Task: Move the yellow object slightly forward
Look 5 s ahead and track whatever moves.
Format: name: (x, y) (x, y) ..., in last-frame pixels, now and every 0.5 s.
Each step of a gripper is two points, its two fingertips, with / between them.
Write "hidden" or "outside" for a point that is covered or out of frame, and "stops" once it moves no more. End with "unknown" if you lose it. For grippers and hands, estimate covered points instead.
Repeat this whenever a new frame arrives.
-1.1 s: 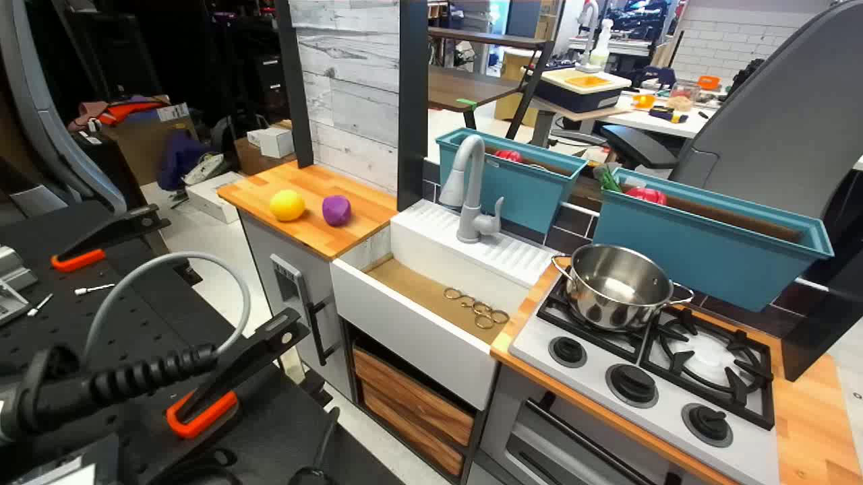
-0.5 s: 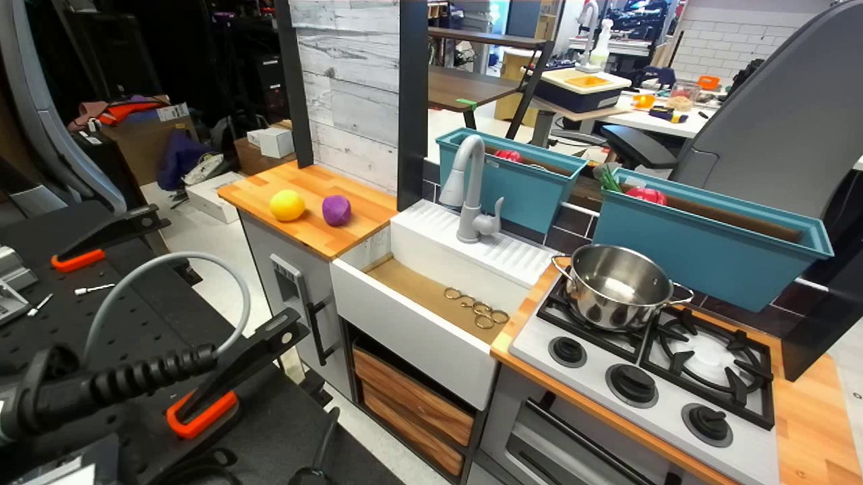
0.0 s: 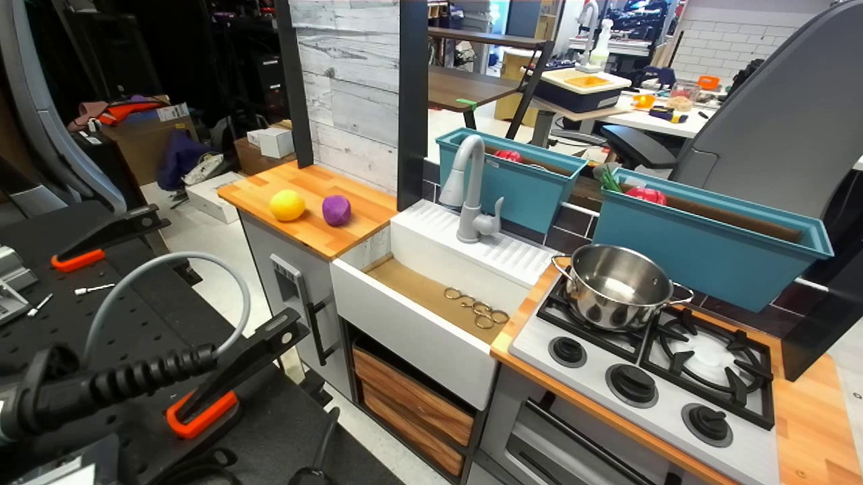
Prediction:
yellow toy lemon: (287, 206) (287, 206) (287, 206) (287, 206) (287, 206) (287, 206) (287, 206) (288, 206) (294, 200) (313, 180) (322, 180)
gripper: outside outside (224, 51)/(172, 63) (264, 124)/(232, 124) (282, 170)/(260, 167) (287, 191)/(270, 184) (288, 201)/(272, 194) (293, 220)/(285, 218) (296, 209)/(292, 208) (320, 191)/(316, 190) (327, 186)/(323, 185)

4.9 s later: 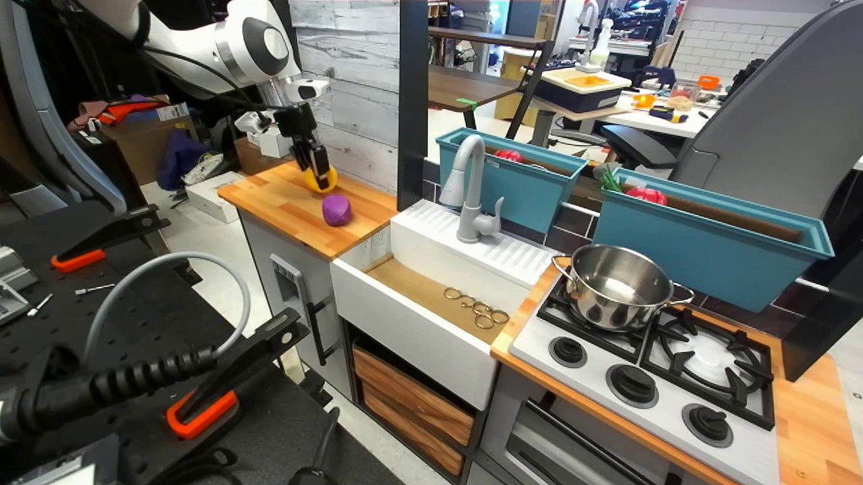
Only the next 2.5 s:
gripper: (326, 188)/(322, 187) (334, 187)/(324, 185) (336, 191)/(321, 188) (332, 158)/(315, 155) (307, 141)/(289, 132) (278, 118)/(256, 101)

